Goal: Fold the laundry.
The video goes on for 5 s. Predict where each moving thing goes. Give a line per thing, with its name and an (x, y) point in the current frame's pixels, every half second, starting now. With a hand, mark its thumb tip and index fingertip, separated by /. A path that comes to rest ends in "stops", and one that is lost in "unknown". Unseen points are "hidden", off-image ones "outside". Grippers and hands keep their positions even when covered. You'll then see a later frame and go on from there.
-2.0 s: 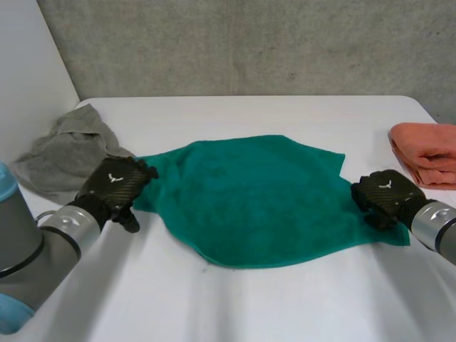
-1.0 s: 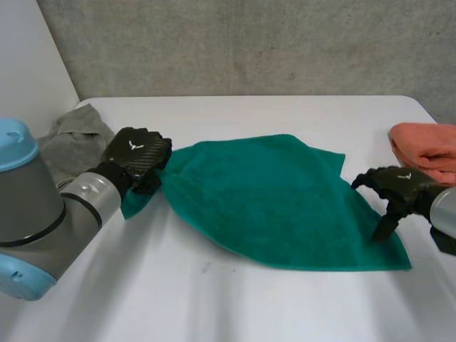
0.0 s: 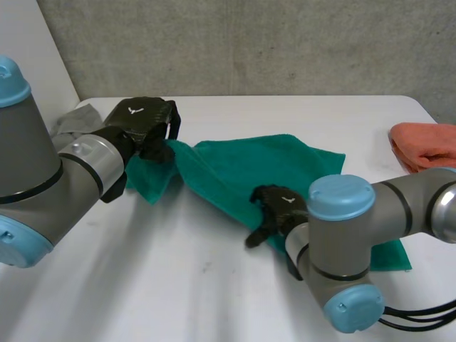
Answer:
green towel: (276, 195) (257, 185) (238, 184) (235, 183) (231, 182) (233, 185) (241, 195) (242, 200) (240, 202) (232, 203) (243, 206)
left robot hand: (168, 156)/(172, 142) (142, 170)/(145, 155) (112, 208)/(123, 187) (122, 215)/(132, 194) (131, 222)/(141, 200) (135, 216)/(144, 196) (130, 192)/(138, 178) (128, 201)/(141, 175) (127, 233)/(149, 182) (112, 223)/(133, 169) (108, 211)/(126, 156)
right robot hand: (250, 243)/(252, 199) (380, 221)/(376, 202) (446, 180)/(430, 164) (416, 194)/(399, 177) (386, 208)/(368, 190) (366, 204)/(349, 186) (361, 174)/(348, 158) (355, 171)/(340, 144) (348, 186)/(328, 140) (346, 211)/(323, 157) (374, 216)/(355, 171)

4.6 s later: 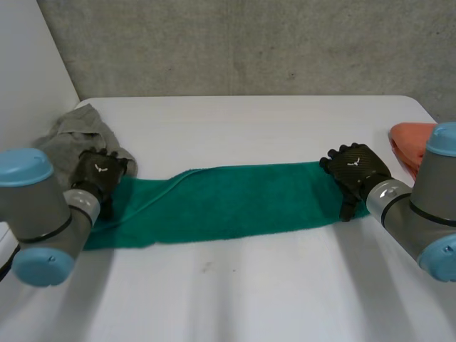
green towel: (229, 204) (247, 206) (264, 209) (281, 211) (276, 214) (270, 217) (265, 219) (234, 214) (233, 225) stops
left robot hand: (107, 216)/(127, 164) (108, 210)/(126, 154) (110, 204)/(125, 144) (111, 198)/(124, 135) (141, 200)/(157, 136) (171, 202)/(190, 137) (200, 204)/(224, 139) (154, 187)/(166, 117) (212, 225)/(226, 159) (199, 222)/(217, 157) (204, 180)/(243, 106)
right robot hand: (346, 217)/(323, 163) (381, 216)/(362, 173) (416, 214)/(401, 183) (452, 213)/(440, 193) (419, 220)/(406, 198) (386, 227)/(371, 203) (353, 234)/(337, 208) (226, 261)/(196, 225) (271, 229)/(255, 171) (279, 227)/(256, 170) (255, 277)/(229, 217)

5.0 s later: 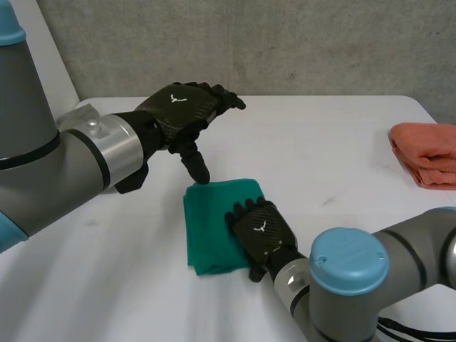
green towel: (232, 227) (272, 206) (312, 186) (357, 155) (428, 62) (439, 133) stops
grey towel: (75, 158) (75, 158) (75, 158) (75, 158) (75, 158) (75, 158) (75, 158) (77, 158) (115, 165) (232, 210) (259, 234)
left robot hand: (204, 180)/(243, 106) (202, 183)/(240, 110) (200, 186)/(237, 113) (198, 190)/(234, 118) (202, 189)/(237, 117) (206, 192)/(241, 120) (160, 134)/(176, 51) (63, 187)/(88, 141) (121, 157)/(131, 140) (262, 175)/(271, 146) (211, 201)/(234, 137)
right robot hand: (255, 277)/(229, 217) (297, 241)/(274, 193) (339, 204)/(318, 168) (385, 154)/(366, 129) (455, 57)/(453, 25) outside (356, 108)/(351, 38) (290, 244)/(261, 180) (323, 222)/(301, 156) (368, 193)/(354, 126) (365, 220)/(342, 156)

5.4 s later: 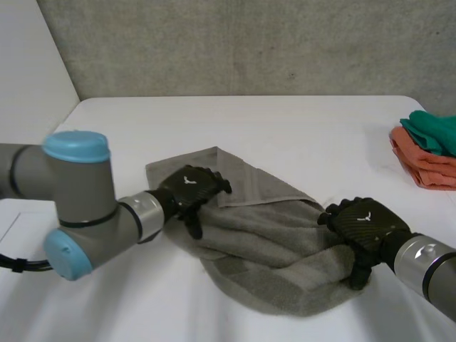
grey towel: (259, 234) (269, 209) (244, 140) (265, 212) (266, 212) (267, 212) (261, 212) (255, 210) (254, 205) (241, 118) (229, 103)
left robot hand: (197, 235)/(229, 190) (199, 170)/(207, 154) (130, 103)/(148, 67) (187, 176)/(195, 157) (168, 251)/(183, 200) (157, 283)/(169, 232) (145, 248)/(152, 217) (126, 216)/(131, 194) (101, 181)/(107, 161) outside (120, 172)/(126, 155)
right robot hand: (356, 284)/(321, 221) (361, 194)/(343, 172) (377, 95)/(356, 61) (328, 138)/(312, 120) (331, 229)/(309, 182) (332, 277)/(311, 224) (332, 262)/(316, 228) (344, 241)/(329, 217) (393, 197)/(369, 175) outside (334, 167)/(317, 148)

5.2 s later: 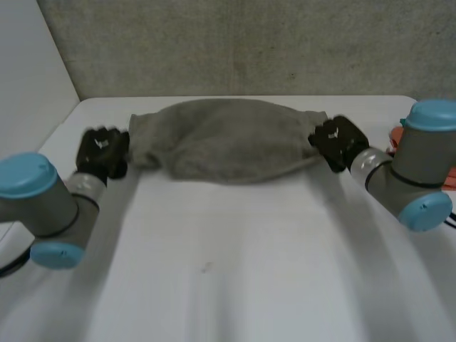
grey towel: (228, 140) (242, 221) (245, 201) (246, 197) (252, 199) (287, 208) (273, 213) (247, 215) (237, 219) (223, 223) (221, 223)
left robot hand: (120, 172)/(126, 155) (68, 273)/(83, 254) (114, 191)/(125, 152) (128, 186)/(140, 132) (125, 201)/(138, 145) (121, 196)/(133, 138) (120, 192)/(131, 130) (140, 191)/(152, 127) (145, 181)/(157, 115) (156, 184)/(165, 114) (195, 220)/(207, 153)
right robot hand: (334, 167)/(317, 148) (419, 250)/(395, 234) (377, 190)/(356, 156) (375, 187)/(362, 142) (402, 225)/(390, 195) (441, 204)/(432, 182) (303, 225)/(276, 196) (263, 250)/(235, 222) (275, 257)/(251, 230) (221, 250)/(192, 207) (257, 228)/(239, 170)

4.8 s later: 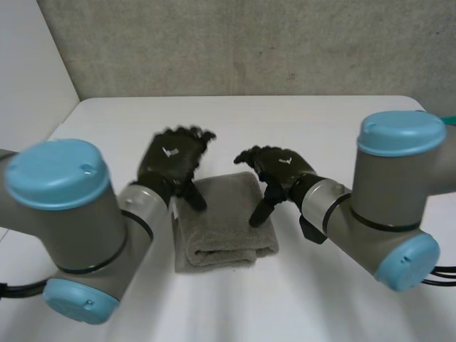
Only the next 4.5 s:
grey towel: (223, 223) (218, 223) (217, 223) (217, 222) (217, 222) (222, 210) (321, 129) (420, 47) (440, 111) (440, 129)
left robot hand: (202, 207)/(212, 135) (186, 240)/(200, 179) (184, 227)/(205, 162) (183, 168)/(214, 90) (183, 173)/(214, 97) (185, 172)/(214, 95) (185, 171)/(213, 95) (185, 170)/(212, 94) (187, 173)/(213, 97) (174, 153)/(193, 74)
right robot hand: (254, 222)/(237, 161) (261, 236)/(242, 182) (258, 244)/(236, 188) (229, 279)/(202, 215) (227, 264)/(200, 211) (226, 238)/(208, 206) outside outside outside (372, 104)/(368, 31)

